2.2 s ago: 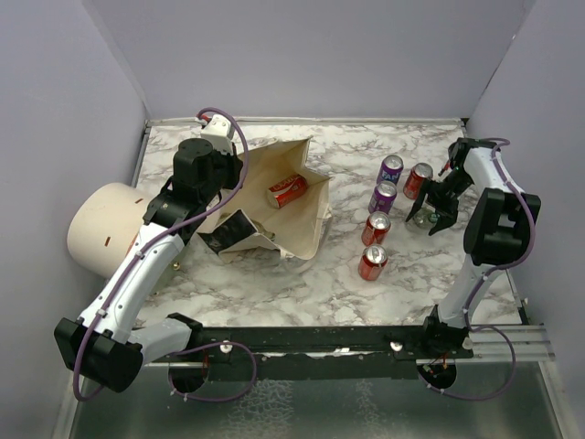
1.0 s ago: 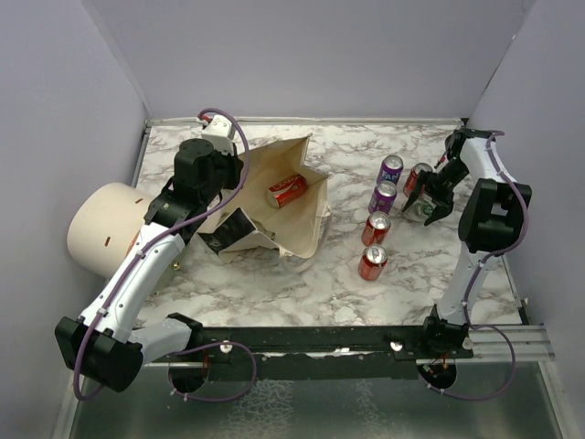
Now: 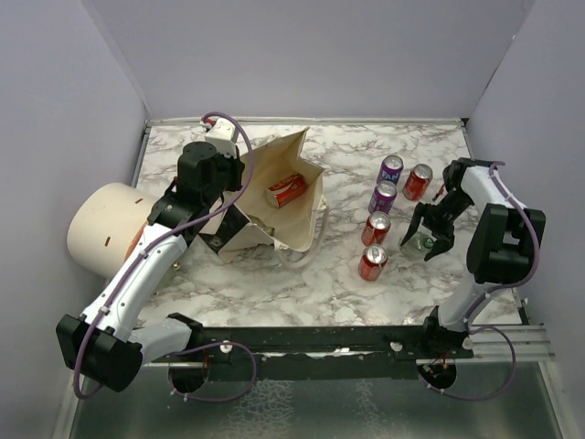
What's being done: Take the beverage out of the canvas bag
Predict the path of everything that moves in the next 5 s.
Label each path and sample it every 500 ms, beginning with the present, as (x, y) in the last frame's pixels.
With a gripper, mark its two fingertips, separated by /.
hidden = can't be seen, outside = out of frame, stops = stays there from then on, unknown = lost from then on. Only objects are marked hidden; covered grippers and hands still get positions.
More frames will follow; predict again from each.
clear bottle with green cap: (419, 242) (406, 251) (396, 262) (394, 265) (394, 265) (393, 265) (391, 264) (403, 259) (411, 255) (418, 254) (418, 247)
robot's right gripper: (404, 246)/(424, 259) (401, 240)/(423, 255) (402, 226)/(423, 241) (396, 249)/(417, 272) (397, 257)/(416, 277) (389, 274)/(403, 289) (381, 280)/(393, 295) (394, 272)/(405, 287) (398, 265)/(412, 283) (405, 268)/(409, 275) (412, 247)/(417, 253)

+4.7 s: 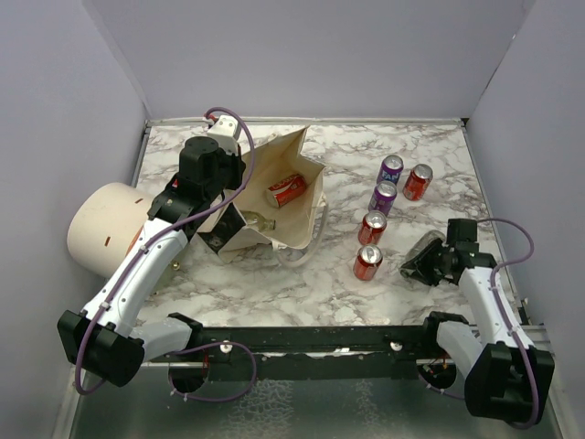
cream canvas bag: (269, 197) (269, 197) (269, 197) (269, 197) (269, 197) (270, 198) (272, 201) (274, 207) (276, 212) stops
clear bottle with green cap: (422, 253) (414, 242) (406, 235) (402, 232) (398, 231) (393, 232) stops
robot's right gripper: (405, 267)/(410, 273) (412, 245)/(417, 251) (415, 227)/(421, 233) (413, 225)/(419, 230) (406, 222)/(413, 226) (395, 216)/(411, 224) (397, 196)/(429, 205) (397, 161)/(428, 167) (299, 216)/(315, 184) (273, 234)/(284, 200) (266, 224)/(289, 215)

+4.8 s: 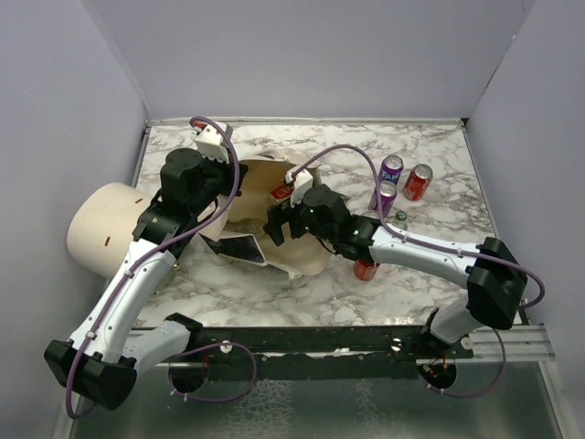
cream canvas bag: (276, 213) (276, 214) (276, 215) (277, 213) (277, 210) (275, 207) (272, 203) (268, 200) (263, 199) (258, 198) (256, 197)
red cola can: (288, 193) (287, 192) (286, 192) (286, 190) (279, 189) (268, 191) hidden (255, 192) (250, 178) (247, 161) (248, 169)
clear glass bottle: (248, 227) (248, 227) (249, 228) (251, 229) (253, 230) (255, 227) (257, 222) (260, 221) (259, 223) (256, 225) (255, 225)
robot's left gripper: (247, 166)/(248, 166) (254, 166)/(255, 166) (259, 169)/(259, 169) (258, 179)/(258, 179) (256, 187)/(256, 188) (255, 193)/(255, 193) (251, 192)/(251, 192) (238, 177)/(238, 177) (224, 175)/(224, 175) (207, 174)/(210, 173) (208, 143)/(230, 139)
robot's right gripper: (265, 225)/(290, 209) (262, 231)/(283, 224) (256, 219)/(275, 225) (272, 210)/(292, 222) (267, 199)/(293, 214) (262, 189)/(285, 204) (255, 192)/(274, 198) (255, 201)/(274, 197) (249, 194)/(265, 184) (245, 176)/(261, 162) (246, 185)/(260, 171)

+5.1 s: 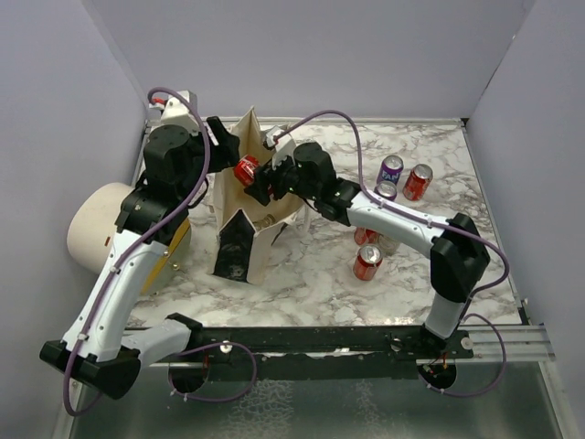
red cola can: (249, 172) (263, 156) (267, 151) (268, 149) (270, 146) (284, 150) hidden hidden hidden hidden (357, 295)
robot's left gripper: (212, 142)/(237, 138) (228, 137)/(257, 130) (244, 139)/(273, 134) (260, 142)/(284, 139) (264, 141)/(282, 139) (267, 131)/(286, 132) (359, 189)/(376, 213) (366, 270)/(373, 297) (373, 276)/(380, 301) (367, 282)/(374, 306) (362, 273)/(373, 308)
robot's right gripper: (246, 187)/(261, 173) (257, 171)/(272, 155) (255, 163)/(270, 146) (254, 161)/(269, 143) (255, 160)/(271, 141) (292, 148)/(323, 115) (462, 107)/(518, 102) (534, 107)/outside (509, 117)/(559, 121) (496, 124)/(540, 129) (473, 132)/(515, 137)

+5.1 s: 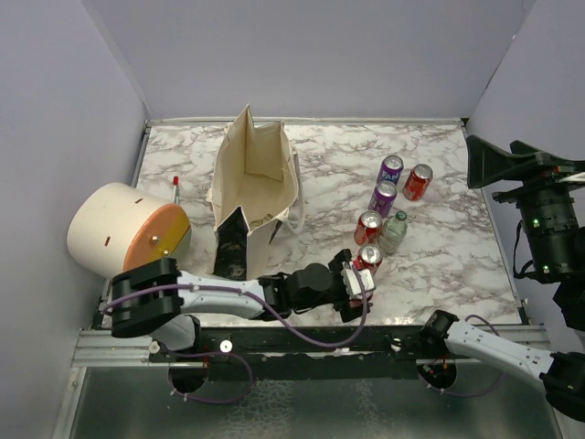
cream canvas bag: (254, 196) (254, 196) (254, 196) (254, 196) (259, 193) (267, 191) (273, 194) (274, 200) (274, 203) (276, 202) (280, 203)
clear glass bottle: (253, 225) (253, 225) (253, 225) (253, 225) (257, 224) (265, 221) (262, 204) (264, 204) (265, 206) stops
robot's left gripper: (361, 269)/(372, 305) (307, 168)/(341, 190) (203, 126)/(241, 119) (217, 161)/(236, 158) (243, 154)/(244, 154) (271, 138)/(271, 138) (276, 128)/(276, 128) (281, 139)/(282, 139) stops
robot's right gripper: (470, 133)/(512, 137) (409, 139)/(454, 135) (356, 147)/(396, 140) (308, 159)/(344, 149) (288, 177)/(300, 173) (292, 225)/(293, 224) (292, 251)/(297, 247) (306, 250)/(322, 230) (296, 227)/(301, 194) (272, 225)/(275, 201) (317, 245)/(319, 224)

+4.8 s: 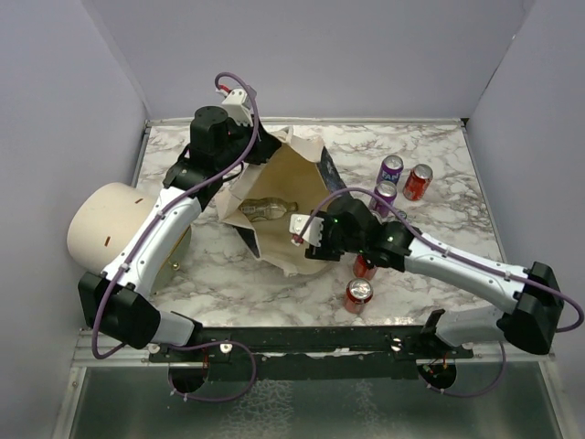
robot's left gripper: (279, 141)/(280, 141) (280, 142)/(281, 142) (280, 143)/(281, 143) (281, 144)/(282, 144) (278, 153)/(278, 153) (280, 154)/(281, 154) (281, 153)/(281, 153) (285, 156)/(286, 156) (298, 166)/(298, 166) (301, 170)/(302, 171) (292, 166)/(293, 166)
robot's right gripper: (316, 245)/(319, 225) (284, 238)/(282, 216) (262, 235)/(260, 210) (273, 234)/(273, 210) (298, 237)/(303, 214) (276, 236)/(278, 210) (268, 220)/(272, 195) (267, 232)/(266, 207) (262, 229)/(259, 202) (256, 219)/(252, 193) (256, 218)/(253, 198)

